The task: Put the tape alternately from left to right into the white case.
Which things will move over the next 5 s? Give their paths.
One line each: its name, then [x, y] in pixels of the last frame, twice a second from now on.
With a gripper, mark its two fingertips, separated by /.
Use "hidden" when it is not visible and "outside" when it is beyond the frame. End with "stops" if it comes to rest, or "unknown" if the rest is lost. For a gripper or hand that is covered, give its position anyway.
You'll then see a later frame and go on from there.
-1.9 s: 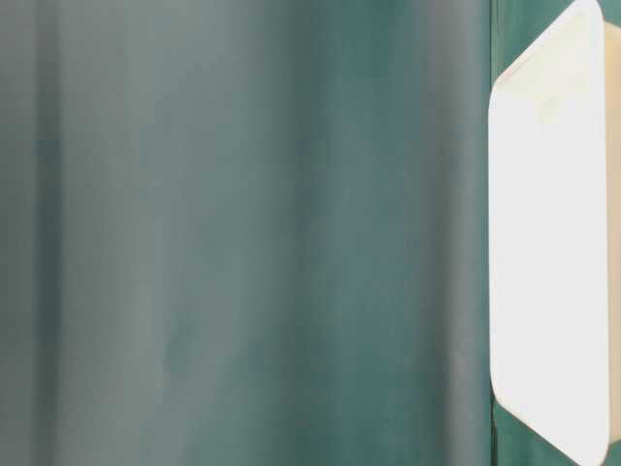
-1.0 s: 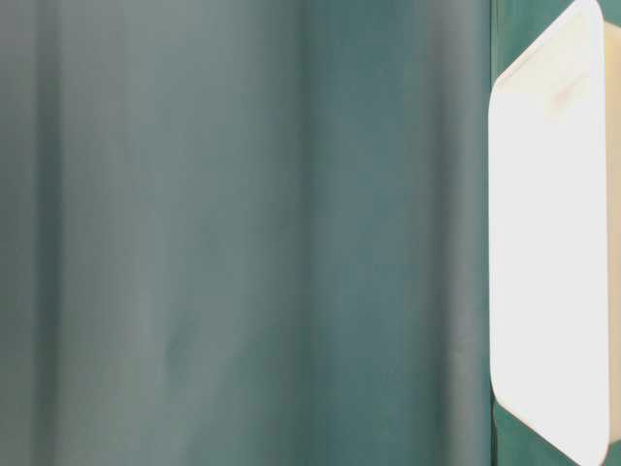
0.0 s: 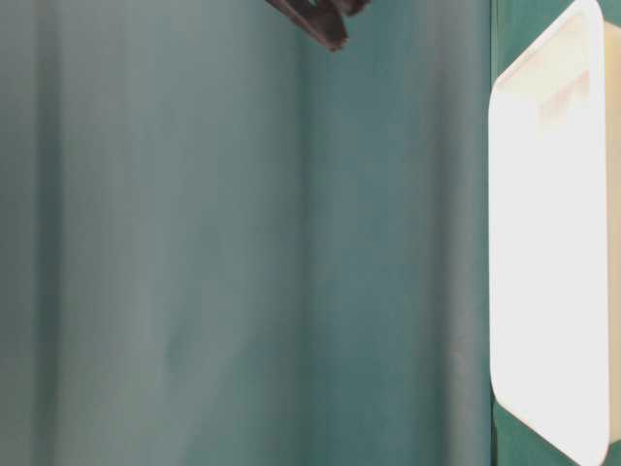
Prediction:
robot's right gripper: outside/[344, 42] [430, 13]/[417, 53] [530, 6]/[500, 45] [547, 12]/[513, 48] outside/[555, 2] outside outside outside outside outside outside

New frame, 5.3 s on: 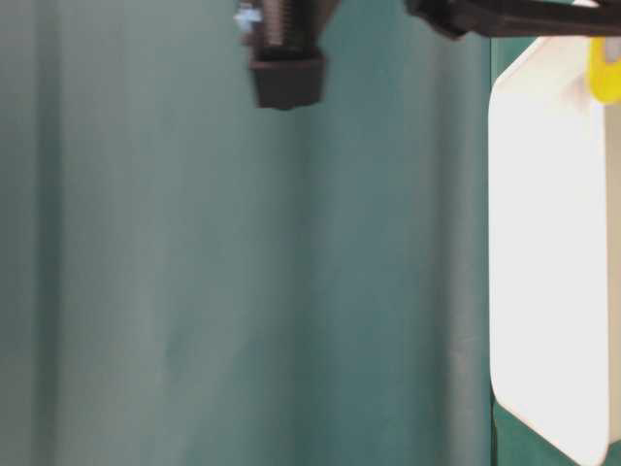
yellow tape roll: [615, 54] [572, 73] [507, 149] [484, 216] [493, 224] [508, 226] [547, 225] stops
robot's right gripper: outside outside/[611, 32] [529, 155]/[511, 157] [506, 231]/[491, 226] [520, 241]/[506, 235] [520, 241]/[507, 234] [539, 246]/[504, 230] [537, 254]/[502, 238] [525, 246]/[484, 239] [565, 216]/[512, 227] outside/[585, 134]

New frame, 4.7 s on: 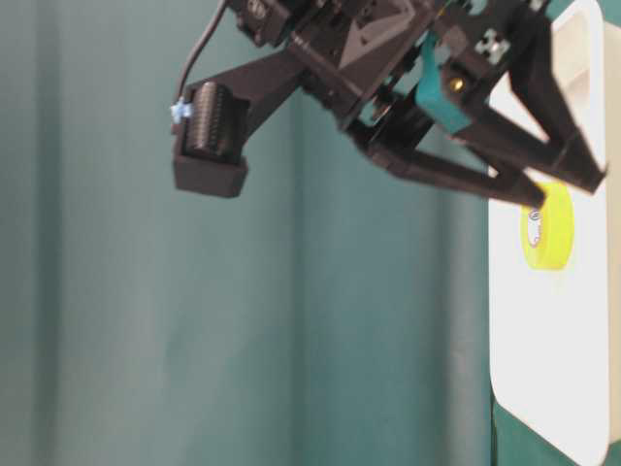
robot's left gripper: outside outside outside outside outside outside outside outside outside outside [554, 434]/[557, 436]
robot's right gripper: [593, 191]/[538, 203] outside/[583, 108] outside/[582, 107] outside/[580, 110] outside/[585, 111] stops

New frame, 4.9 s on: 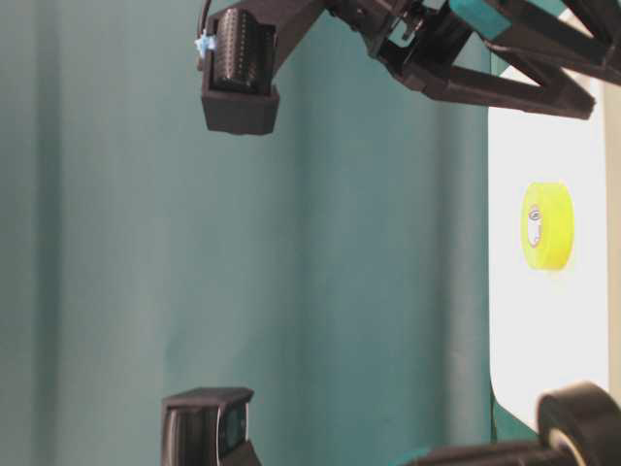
black tape roll: [585, 443] [533, 397] [522, 361] [547, 344] [573, 338] [578, 337] stops
robot's left gripper: [576, 455]/[579, 457] [496, 386]/[498, 387] [497, 351]/[500, 351] [532, 333]/[536, 333] [516, 328]/[557, 333] [489, 337]/[546, 355] [531, 397]/[604, 462] [584, 458]/outside [590, 464]/outside stops
robot's right gripper: outside/[589, 110] outside/[588, 110] outside/[588, 110] outside/[588, 110] outside/[586, 115] outside/[586, 114] outside/[587, 114] outside/[586, 116] outside/[593, 124] outside outside

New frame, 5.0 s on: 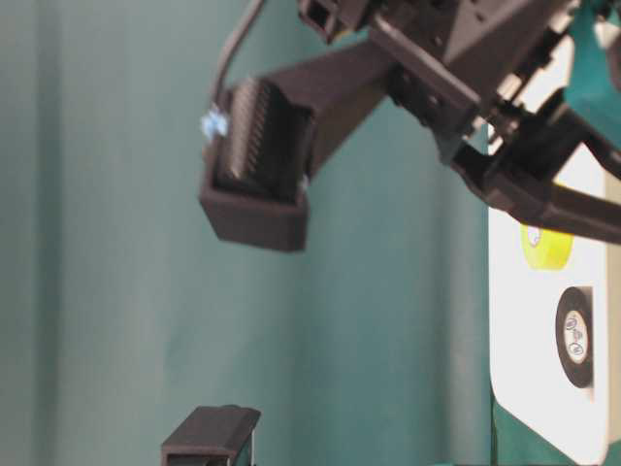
robot's left gripper: [592, 464]/outside outside outside outside outside outside outside outside stops
robot's right gripper: outside outside outside outside outside outside outside [498, 244]/[478, 236] [505, 243]/[490, 232] [545, 232]/[529, 221] [545, 234]/[529, 224]

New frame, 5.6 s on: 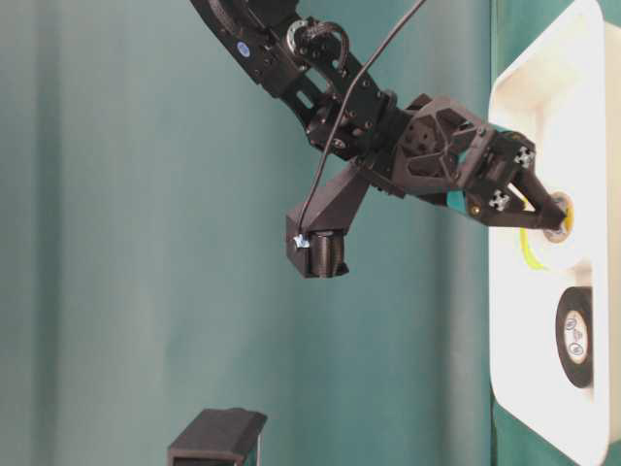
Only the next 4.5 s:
robot's right gripper: [559, 234]/[521, 210] [509, 209]/[472, 192] [532, 186]/[483, 188] [551, 184]/[497, 193] [561, 177]/[506, 188] [564, 177]/[508, 189] [574, 180]/[516, 194] stops

